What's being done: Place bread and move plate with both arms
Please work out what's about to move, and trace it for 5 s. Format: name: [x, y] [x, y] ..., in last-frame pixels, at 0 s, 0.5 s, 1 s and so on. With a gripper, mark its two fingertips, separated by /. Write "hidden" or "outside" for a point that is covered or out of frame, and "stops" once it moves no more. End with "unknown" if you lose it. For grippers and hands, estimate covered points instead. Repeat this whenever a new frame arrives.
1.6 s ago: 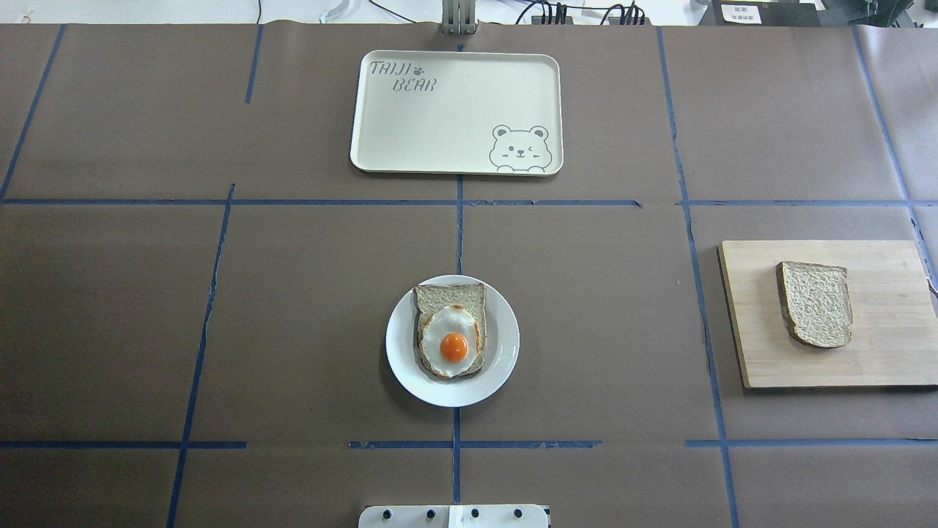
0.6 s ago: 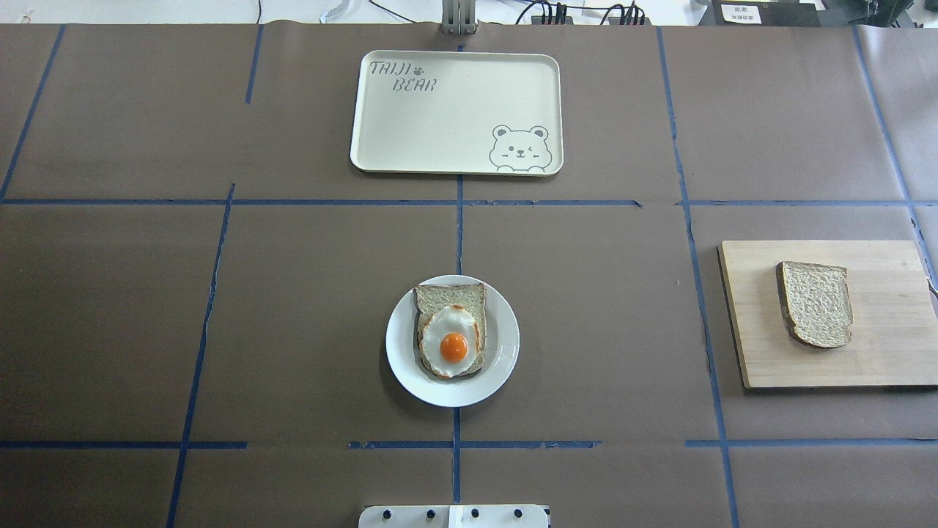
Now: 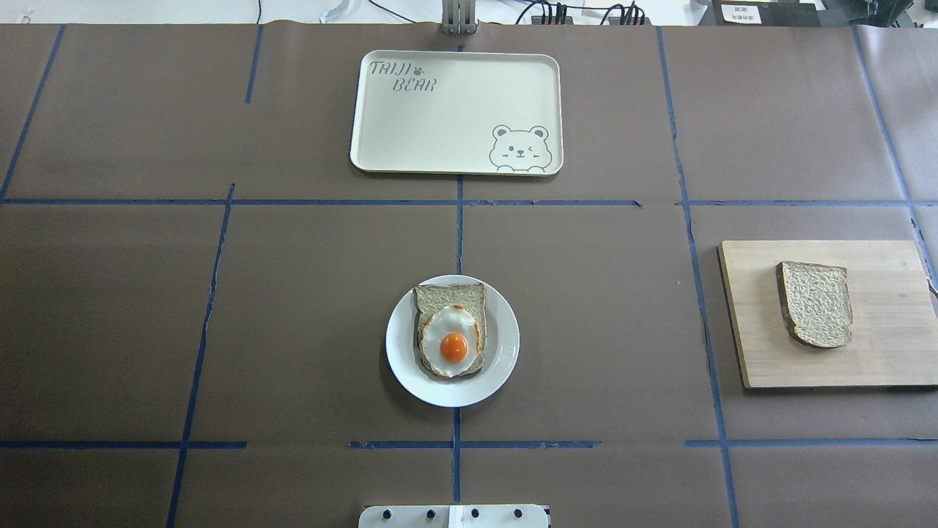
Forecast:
robot's right gripper: outside outside outside outside outside [889, 297]/[935, 297] [857, 310]/[899, 313] [828, 306]/[868, 310] [828, 306]/[864, 310] [835, 308]/[847, 310] [837, 308]/[841, 308]

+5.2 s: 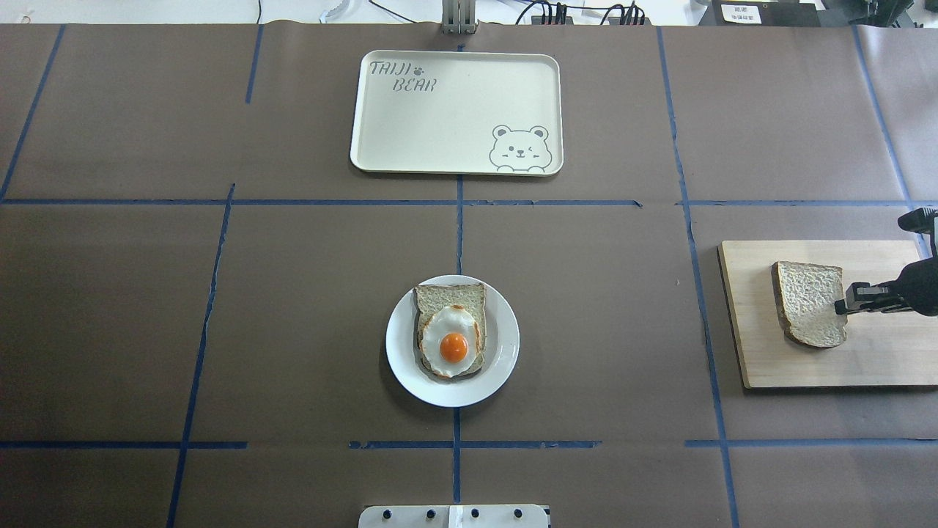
plain bread slice: [811, 304] [789, 297] [768, 291] [735, 279] [597, 266] [472, 306] [451, 322] [448, 327] stops
robot's right gripper: [838, 308]/[841, 308] [838, 309]/[841, 309] [828, 305]/[830, 305] [766, 277]/[768, 277] [631, 256]/[632, 257] [497, 307]/[498, 308] [476, 333]/[478, 333] [480, 327]/[481, 328] [479, 327]/[480, 327] [479, 329]/[480, 329] [475, 328]/[490, 326]

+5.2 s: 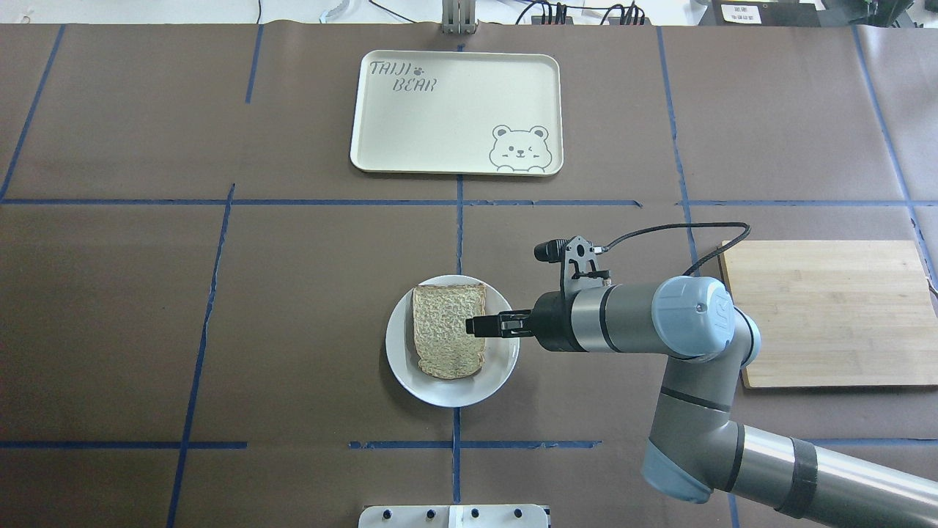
robot's left gripper: outside outside [137, 265]/[187, 248] [274, 291]/[309, 263] [336, 317]/[361, 295] [374, 331]/[392, 315] [385, 340]/[400, 326] [389, 346]/[402, 335] [398, 350]/[407, 342] [407, 355]/[415, 348] [411, 354]/[416, 350]
robot's right gripper: [473, 325]/[499, 322] [520, 296]/[562, 295] [630, 275]/[673, 281] [683, 276]/[726, 284] [691, 275]/[734, 283] [695, 273]/[738, 281] stops

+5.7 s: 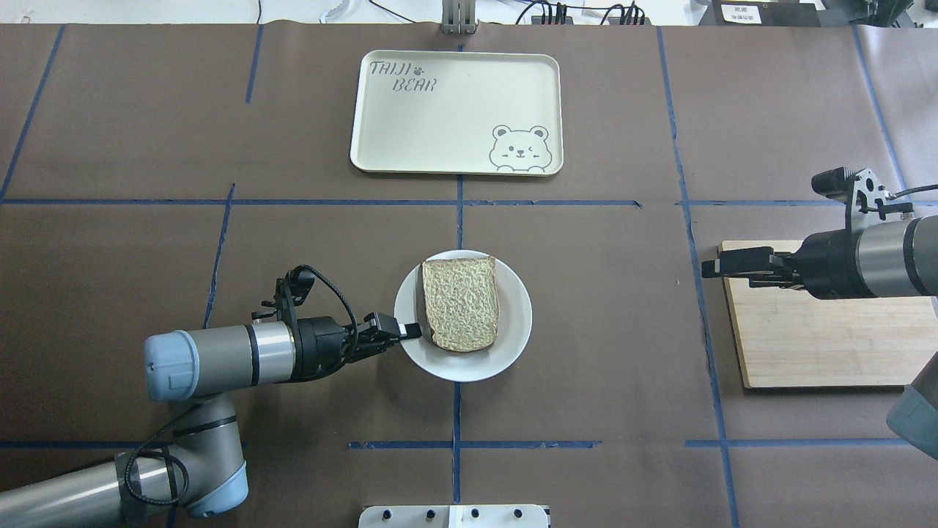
plain bread slice: [460, 302] [445, 197] [442, 123] [444, 100] [445, 104] stops
white round plate: [463, 315] [450, 209] [446, 134] [447, 109] [448, 112] stops
bread slice with fried egg: [462, 305] [445, 201] [443, 129] [444, 105] stops
robot's left gripper: [419, 328]/[421, 327] [412, 225]/[413, 223] [415, 148]/[416, 146] [421, 133]/[422, 131] [424, 138]/[425, 135] [404, 157]/[409, 146] [384, 153]/[393, 130] [318, 137]/[333, 108] [182, 91]/[203, 65] [54, 105]/[84, 97] outside
robot's right gripper: [704, 270]/[747, 279] [707, 272]/[751, 281] [709, 273]/[752, 282] [709, 273]/[753, 282] [711, 272]/[754, 281] [718, 267]/[761, 278] [727, 265]/[770, 276] [769, 244]/[816, 259] [854, 234]/[909, 238] [930, 247]/outside outside

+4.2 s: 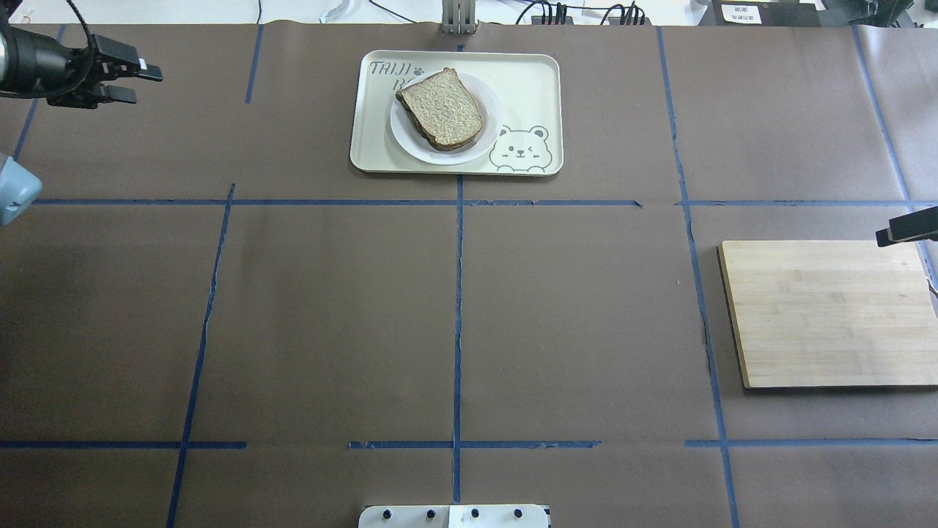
robot's left gripper: [136, 98]/[160, 77] [8, 98]/[42, 97] outside outside outside outside outside outside outside outside outside
robot's right gripper: [882, 240]/outside outside outside outside outside outside outside outside outside stops

